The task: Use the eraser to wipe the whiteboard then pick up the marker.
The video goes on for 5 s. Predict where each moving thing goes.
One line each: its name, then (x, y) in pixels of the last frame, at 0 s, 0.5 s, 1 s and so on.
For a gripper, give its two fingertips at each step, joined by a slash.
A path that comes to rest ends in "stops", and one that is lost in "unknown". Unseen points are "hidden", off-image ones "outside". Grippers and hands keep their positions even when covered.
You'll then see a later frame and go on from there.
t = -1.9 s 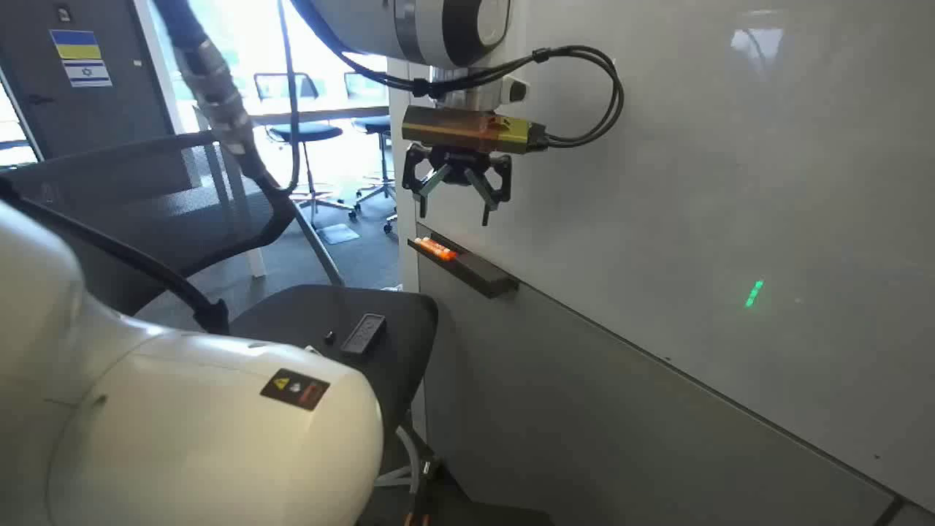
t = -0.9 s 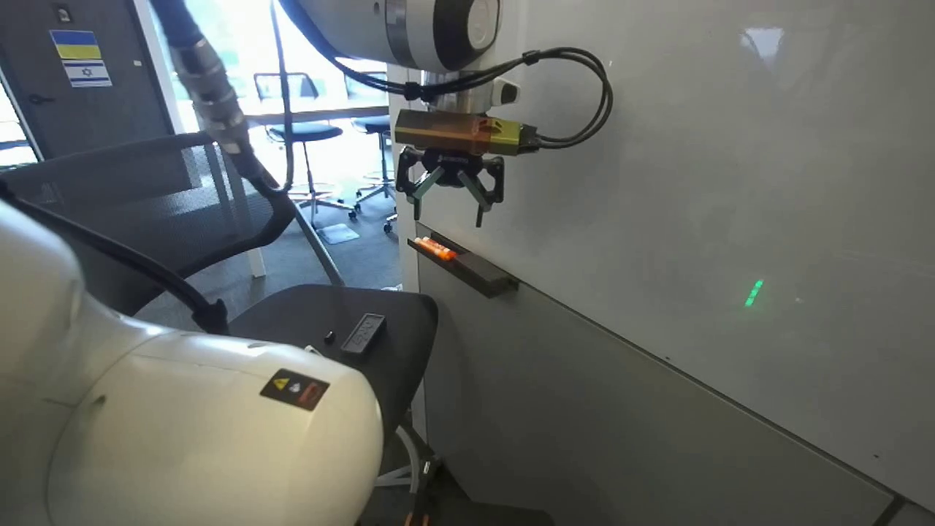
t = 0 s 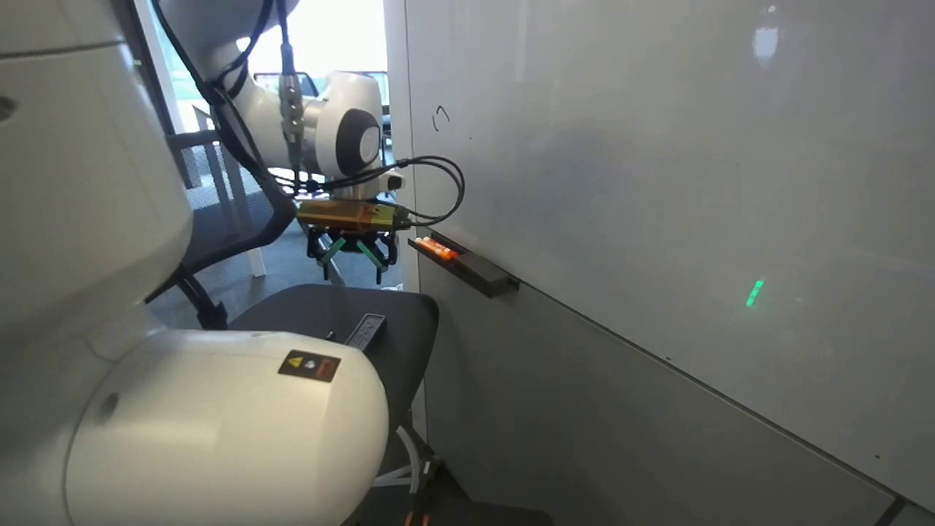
dark grey whiteboard eraser: (364, 336) (364, 336) (364, 336) (363, 335) (357, 331) (349, 291) (348, 207) (363, 140) (411, 108) (436, 106) (435, 120)
gripper: (378, 281)/(330, 278) (377, 311)/(335, 308) (380, 328)/(340, 326) (386, 331)/(351, 329) (376, 330)/(353, 330) (366, 283)/(341, 289) (354, 193)/(331, 209) (362, 120)/(349, 145) (406, 77)/(400, 103) (429, 85)/(424, 110) (426, 93)/(422, 117)

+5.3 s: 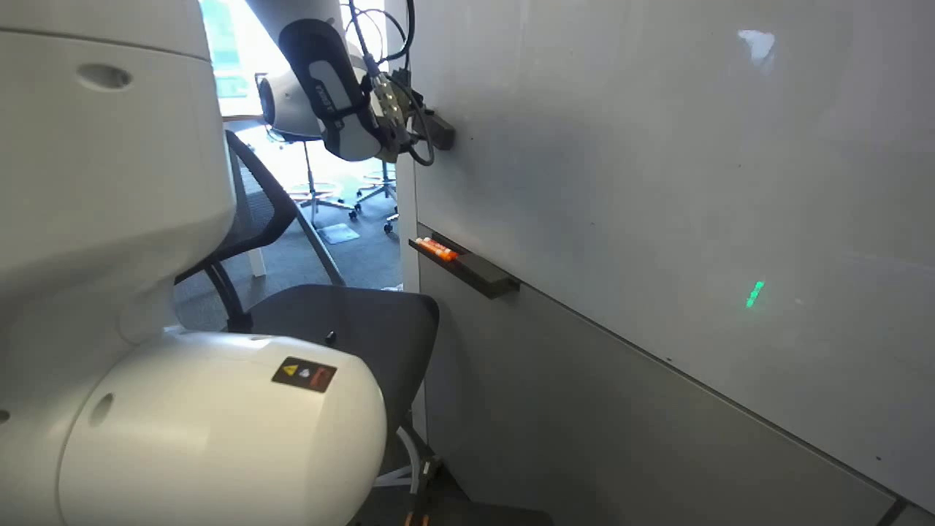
dark grey whiteboard eraser: (434, 130) (439, 139) (423, 149) (389, 169) (355, 256) (349, 290) (348, 313) (357, 318) (365, 322) stops
gripper: (428, 113)/(423, 136) (434, 139)/(427, 161) (441, 88)/(433, 112) (392, 147)/(376, 166) (364, 238)/(343, 252) (341, 310)/(318, 321) (361, 293)/(340, 305) (373, 299)/(354, 311) (364, 301)/(329, 314) (356, 293)/(318, 302) (347, 300)/(304, 310)

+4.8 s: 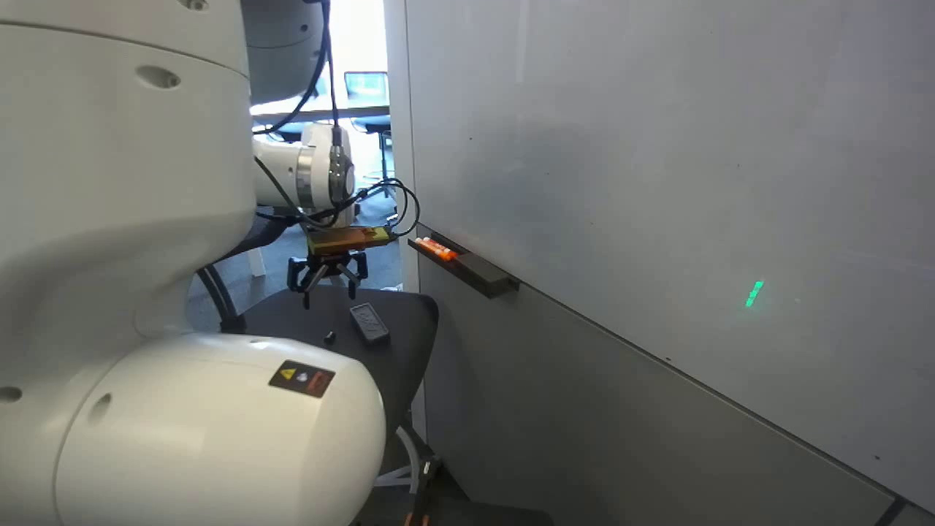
gripper: (351, 298)/(309, 307) (346, 300)/(304, 310) (327, 315)/(282, 321) (305, 342)/(259, 355) (307, 350)/(267, 371) (317, 343)/(280, 367) (324, 342)/(288, 365) (323, 349)/(289, 372) (313, 357)/(299, 366) (308, 368)/(304, 371) (305, 371)/(301, 373)

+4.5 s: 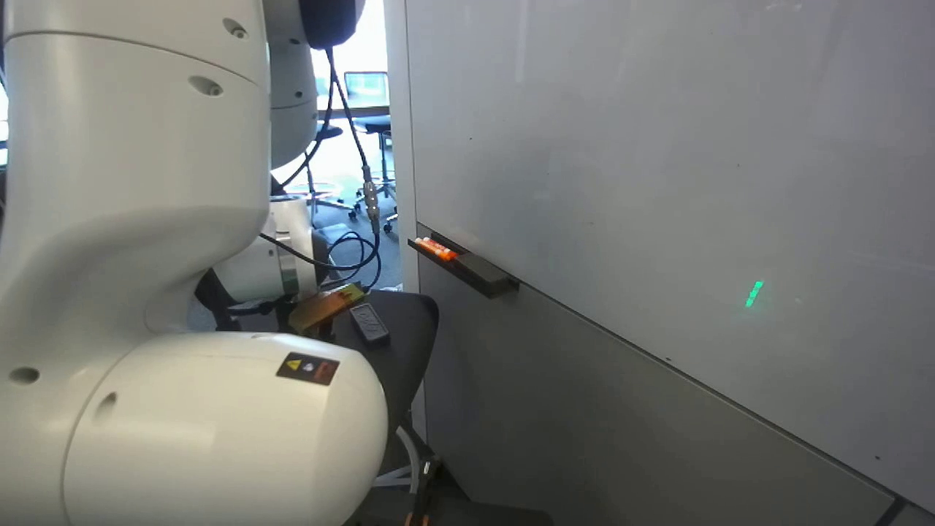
gripper: (308, 368)/(304, 370) (306, 371)/(302, 374) (295, 368)/(270, 383) (293, 356)/(253, 378) (305, 355)/(270, 376) (303, 362)/(273, 381) (293, 376)/(284, 382) (291, 389)/(283, 394) (275, 369)/(268, 374) (267, 334)/(263, 337) (264, 309)/(262, 311)

